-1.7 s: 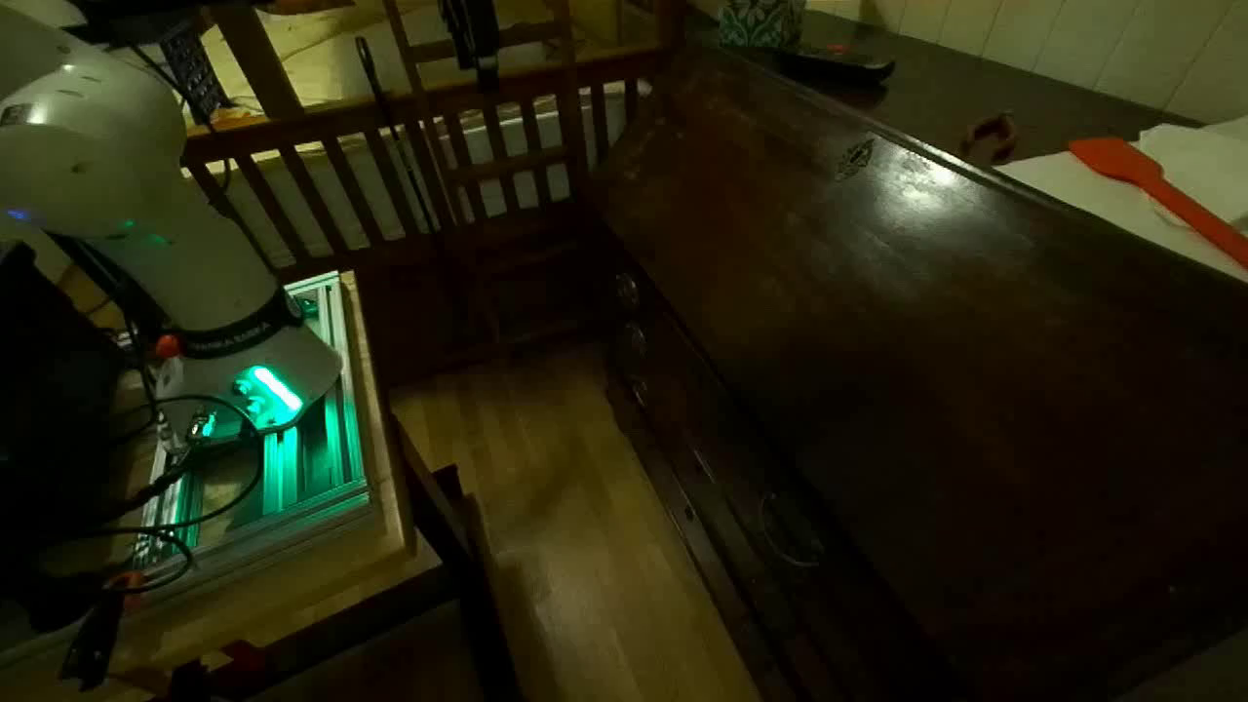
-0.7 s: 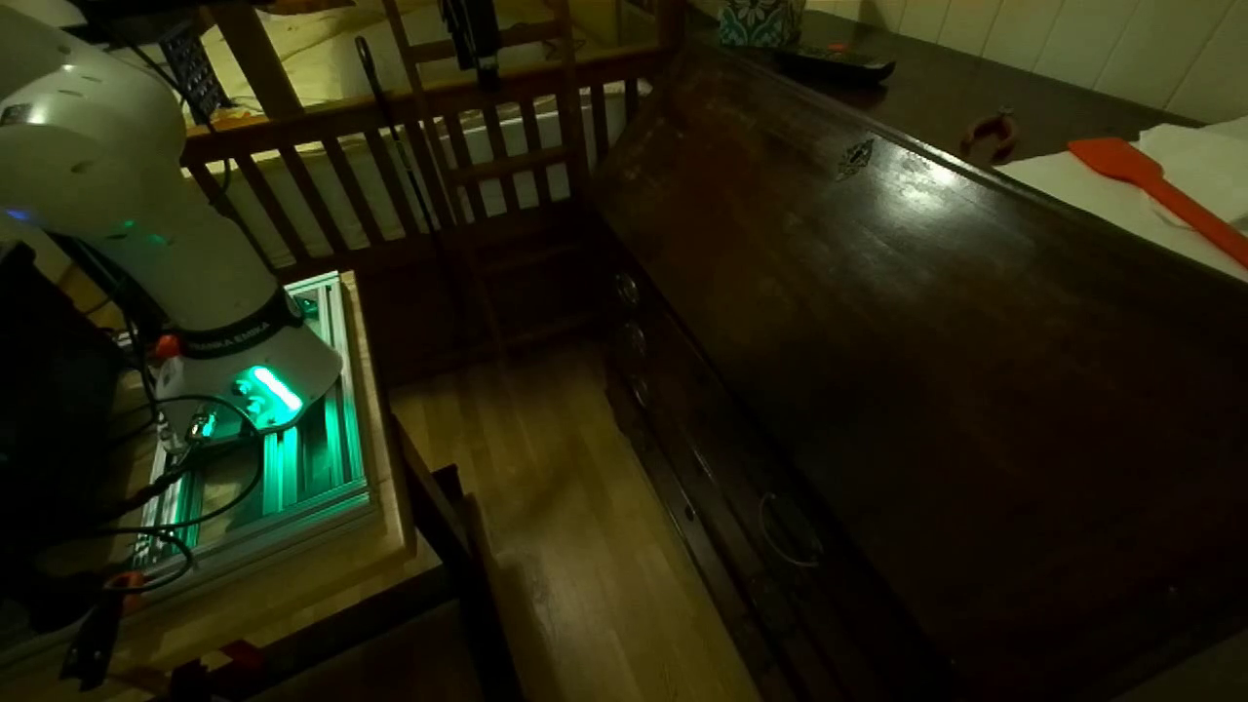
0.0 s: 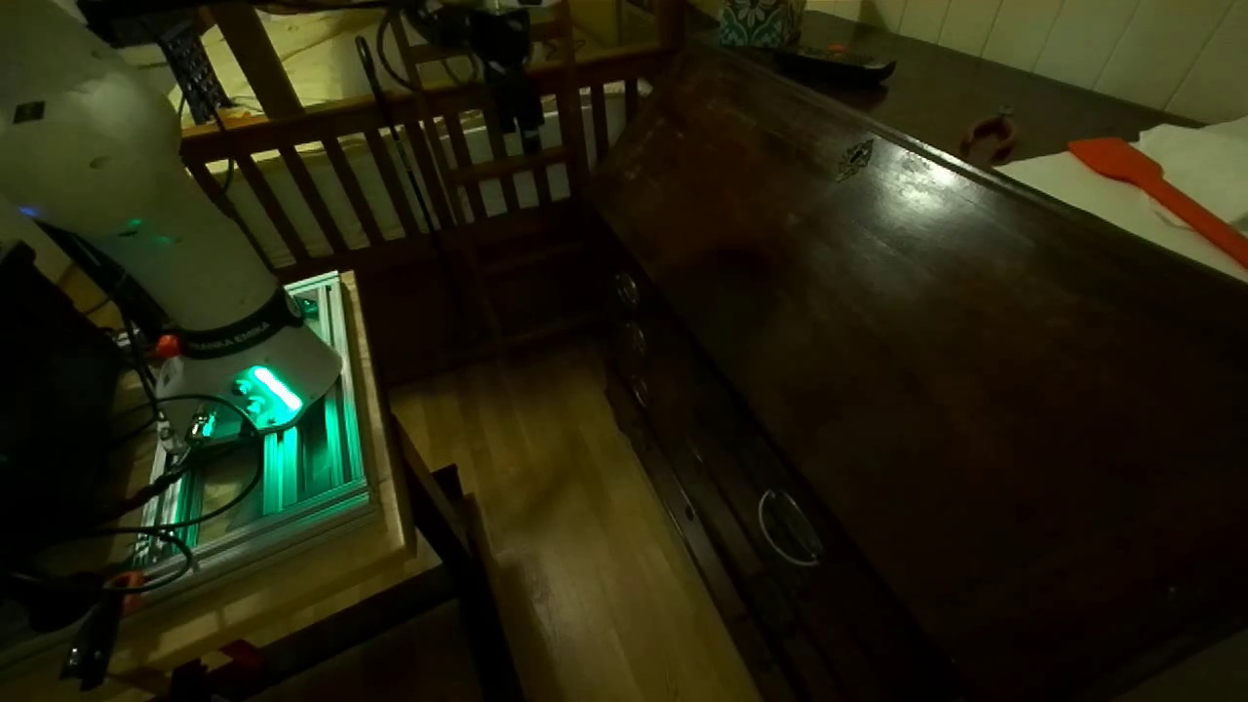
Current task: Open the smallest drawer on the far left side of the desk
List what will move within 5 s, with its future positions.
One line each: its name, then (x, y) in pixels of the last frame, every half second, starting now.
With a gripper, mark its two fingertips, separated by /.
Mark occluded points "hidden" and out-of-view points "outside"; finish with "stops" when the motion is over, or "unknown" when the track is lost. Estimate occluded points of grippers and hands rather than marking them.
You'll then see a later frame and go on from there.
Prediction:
gripper: (534, 156)/(513, 135) (534, 194)/(515, 173) (546, 193)/(527, 173) (570, 195)/(549, 173) (571, 208)/(557, 183) (562, 205)/(550, 178) (573, 211)/(561, 186) (580, 222)/(567, 200) (590, 220)/(575, 200) stops

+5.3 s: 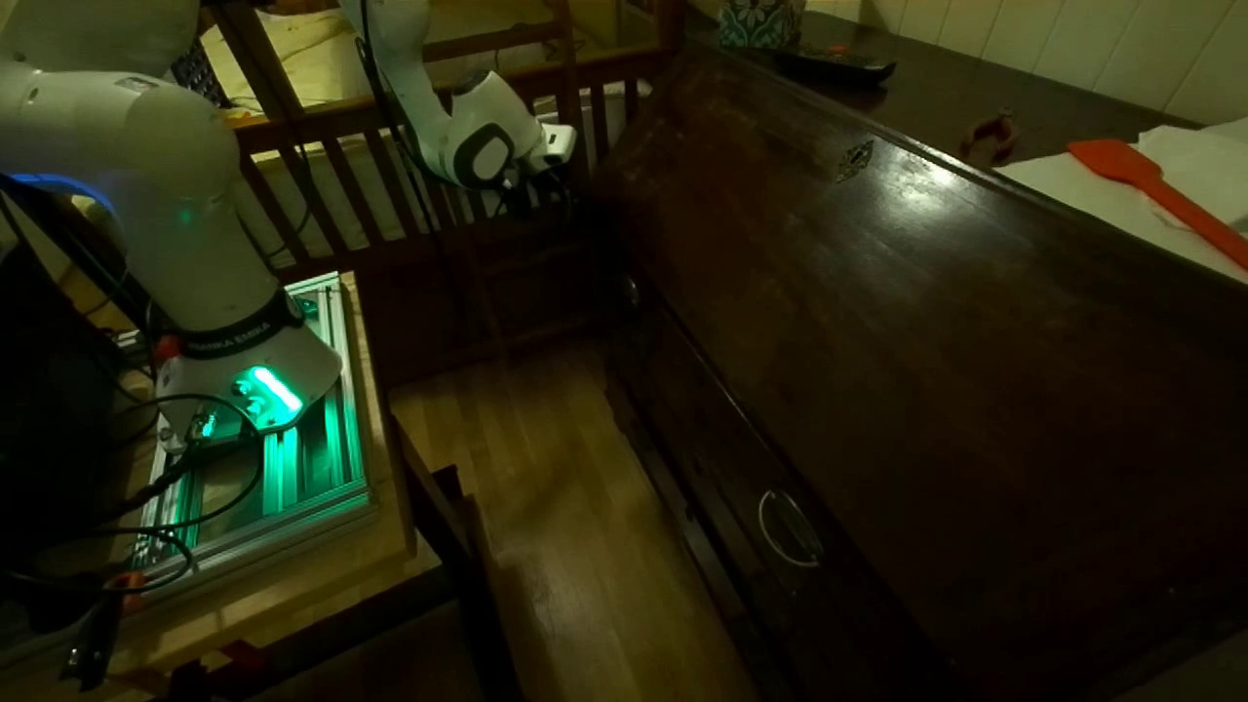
gripper: (594, 221)/(584, 209) (595, 221)/(587, 213) (593, 221)/(588, 216) (588, 224)/(584, 217) (530, 239)/(528, 232) (549, 227)/(543, 211) (576, 215)/(566, 194) (588, 215)/(582, 205) stops

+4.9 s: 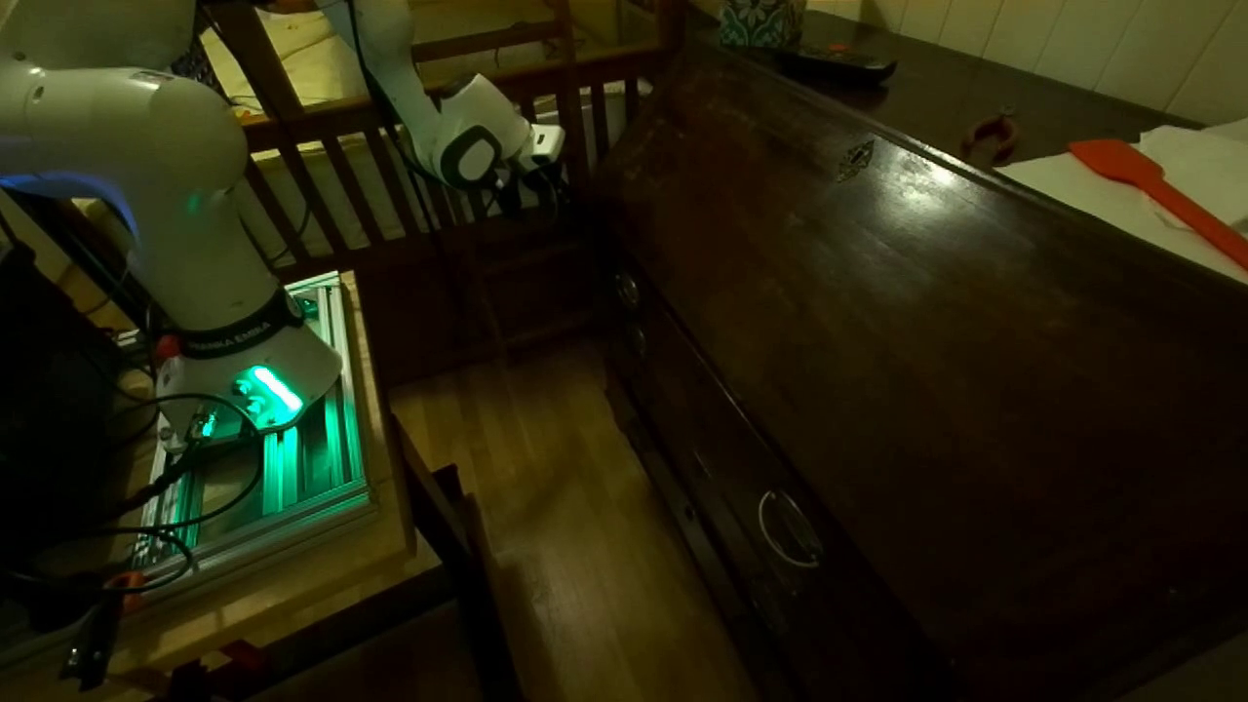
gripper: (588, 218)/(582, 209) (588, 218)/(580, 205) (589, 219)/(583, 208) (589, 217)/(583, 204) (591, 218)/(585, 204) (591, 220)/(585, 207) (590, 218)/(588, 213) (591, 218)/(588, 213) (584, 219)/(582, 214) (530, 234)/(528, 229) (524, 233)/(522, 221)

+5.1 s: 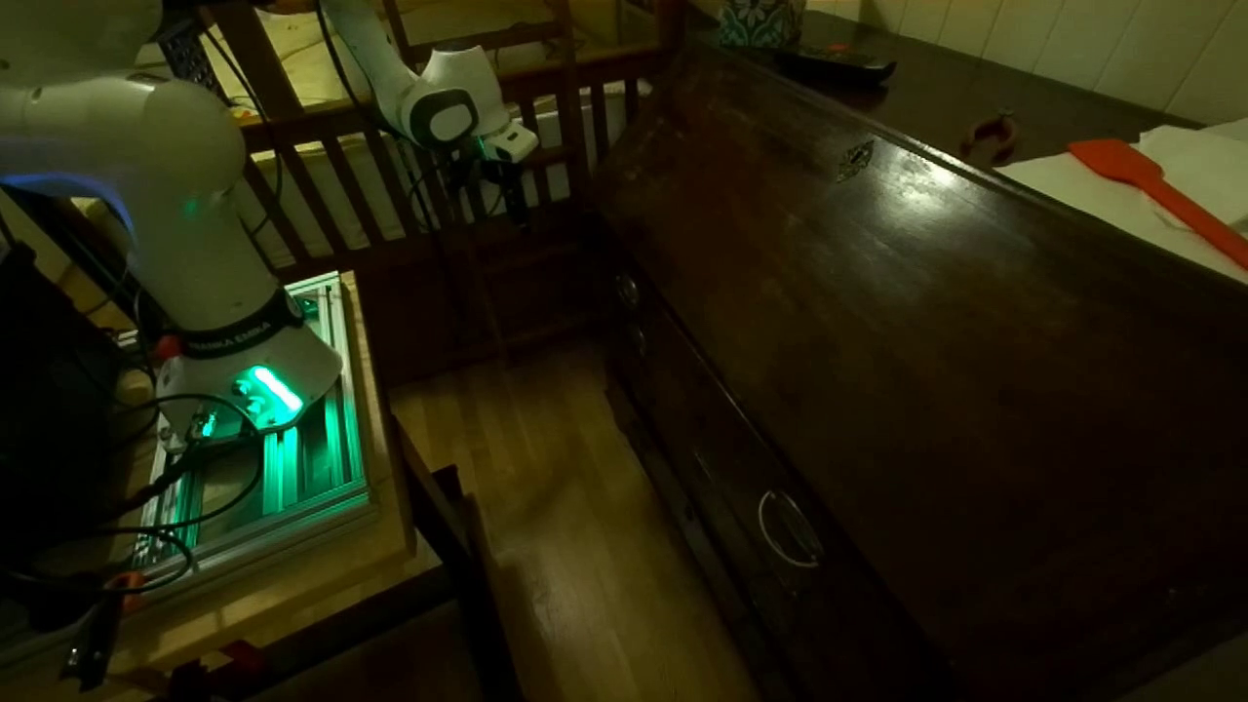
gripper: (528, 230)/(526, 214) (554, 198)/(549, 171) (555, 194)/(552, 167) (562, 203)/(557, 178) (579, 219)/(573, 195) (583, 220)/(576, 195) (585, 222)/(579, 199) (590, 226)/(584, 204) (589, 224)/(585, 206) (589, 223)/(585, 209) (590, 223)/(588, 217)

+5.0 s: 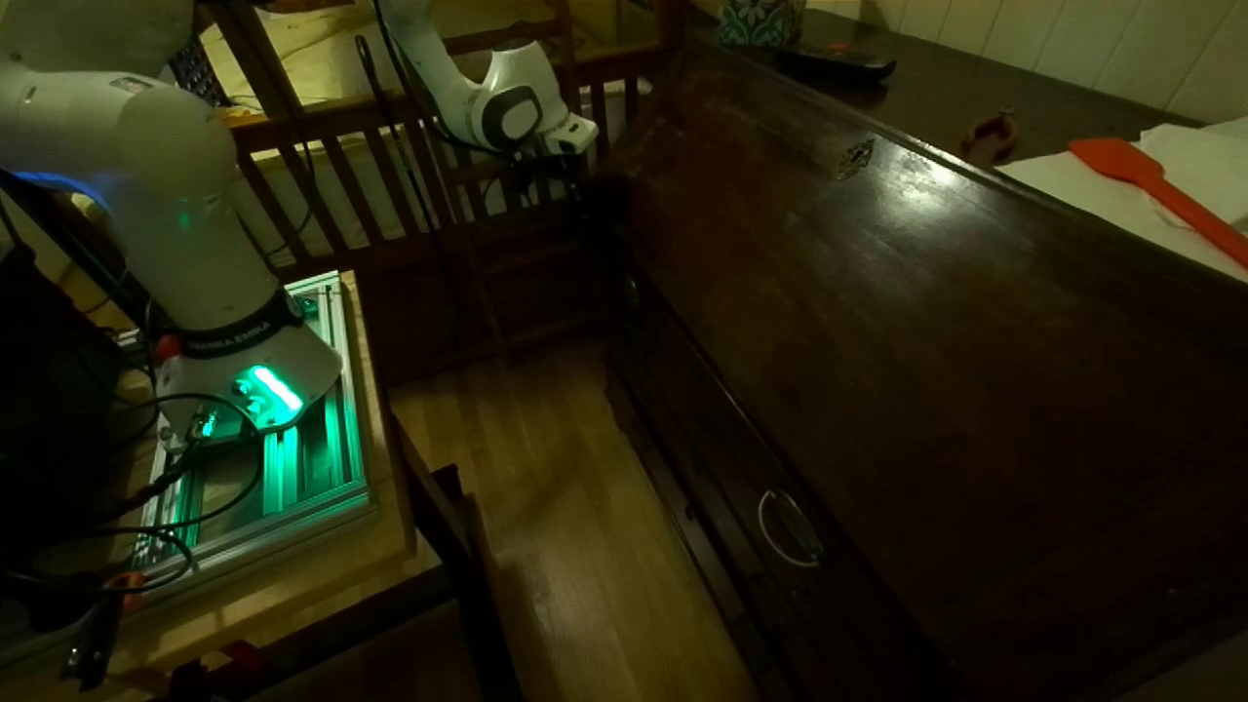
gripper: (590, 223)/(588, 217) (589, 223)/(587, 217) (578, 226)/(577, 219) (552, 233)/(551, 227) (509, 242)/(508, 236) (482, 248)/(481, 241) (473, 248)/(471, 241) (472, 247)/(470, 236) (466, 226)/(463, 203) (473, 172)/(472, 150) (515, 183)/(513, 164)

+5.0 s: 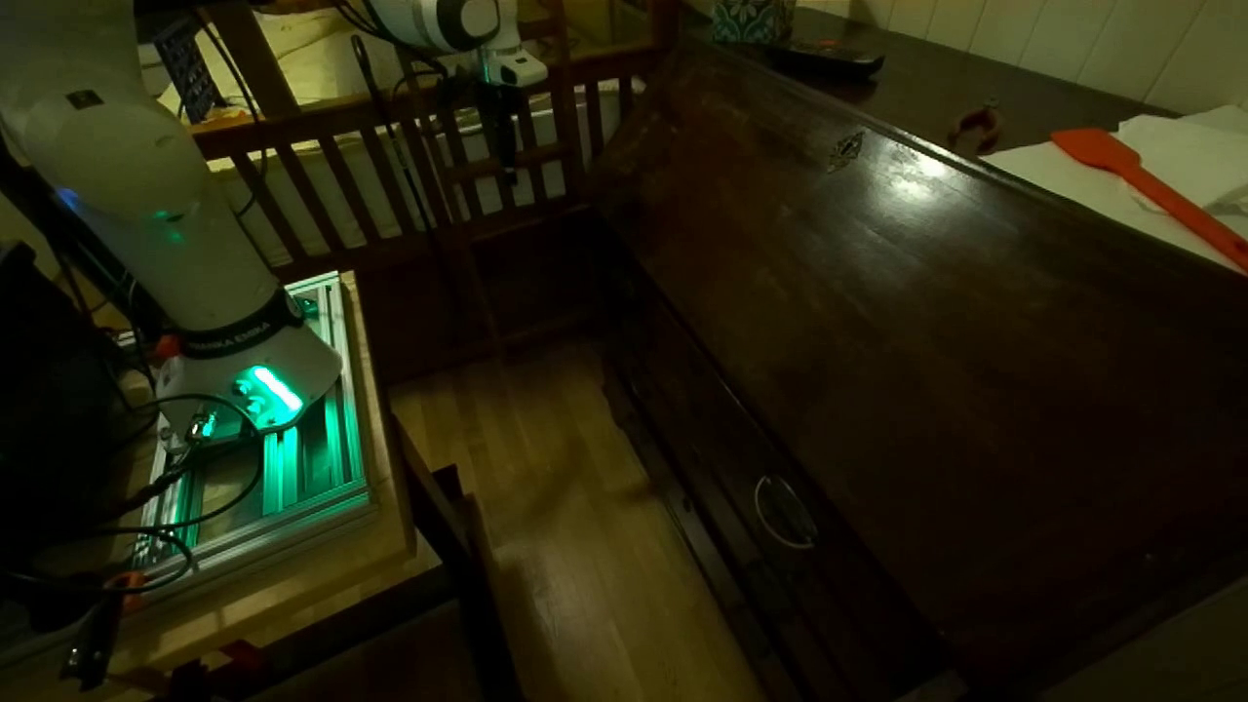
gripper: (515, 183)/(513, 164) (533, 189)/(527, 170) (542, 194)/(534, 174) (556, 212)/(545, 191) (561, 223)/(551, 208) (561, 226)/(554, 215) (562, 227)/(556, 219) (561, 227)/(558, 222) (549, 231)/(547, 225) (531, 236)/(528, 231) (525, 238)/(522, 233)

